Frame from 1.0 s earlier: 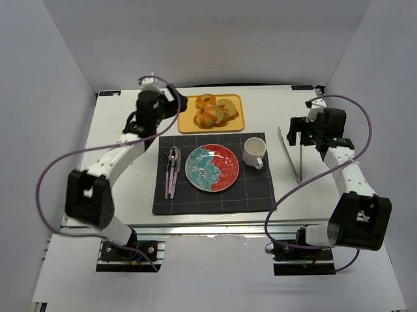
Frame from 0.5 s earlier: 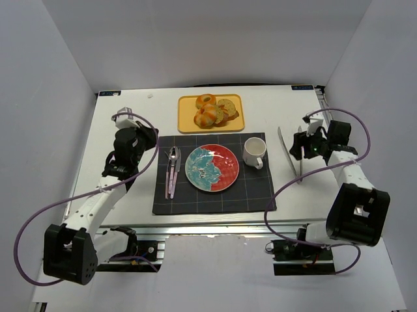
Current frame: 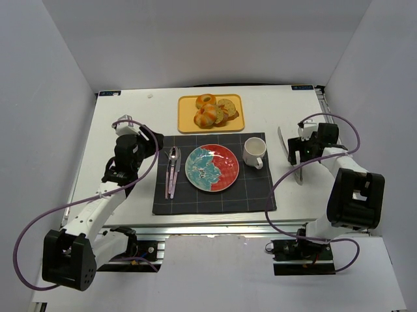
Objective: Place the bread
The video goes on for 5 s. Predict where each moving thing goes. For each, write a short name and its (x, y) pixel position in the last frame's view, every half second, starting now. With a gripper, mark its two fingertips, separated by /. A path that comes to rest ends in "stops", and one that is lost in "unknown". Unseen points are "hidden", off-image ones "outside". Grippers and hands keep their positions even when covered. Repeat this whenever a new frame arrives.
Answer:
metal tongs: (294, 156) (293, 156) (289, 132) (271, 111) (258, 109) (253, 112) (252, 112) (251, 112) (251, 110) (253, 100) (253, 100)
seeded bread slice: (226, 109) (226, 109) (226, 109) (226, 109) (226, 109) (226, 109) (226, 109) (226, 109) (226, 106) (225, 96) (220, 95)
robot's right gripper: (289, 159)/(307, 155) (287, 159)/(303, 158) (292, 154)/(293, 154) (267, 112)/(271, 109) (256, 110)/(262, 108) (252, 116)/(257, 115) (250, 116)/(256, 115) (250, 116)/(254, 116) (249, 115)/(252, 114) (250, 102)/(252, 102) (251, 100)/(253, 99)

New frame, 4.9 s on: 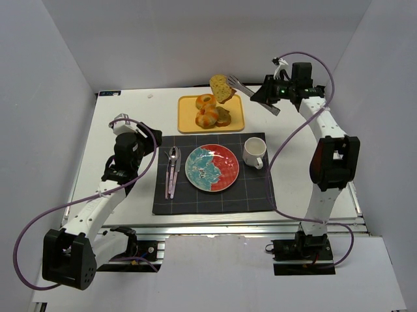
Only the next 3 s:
metal tongs: (253, 95) (245, 141) (243, 158) (242, 159) (249, 142) (300, 139) (296, 155)
seeded bread slice: (222, 88) (209, 144) (209, 165) stops
robot's right gripper: (251, 98)/(253, 98) (244, 146)/(246, 145) (242, 164)/(244, 162) (241, 164)/(245, 160) (251, 134)/(252, 133) (298, 146)/(300, 146) (291, 155)/(306, 155)

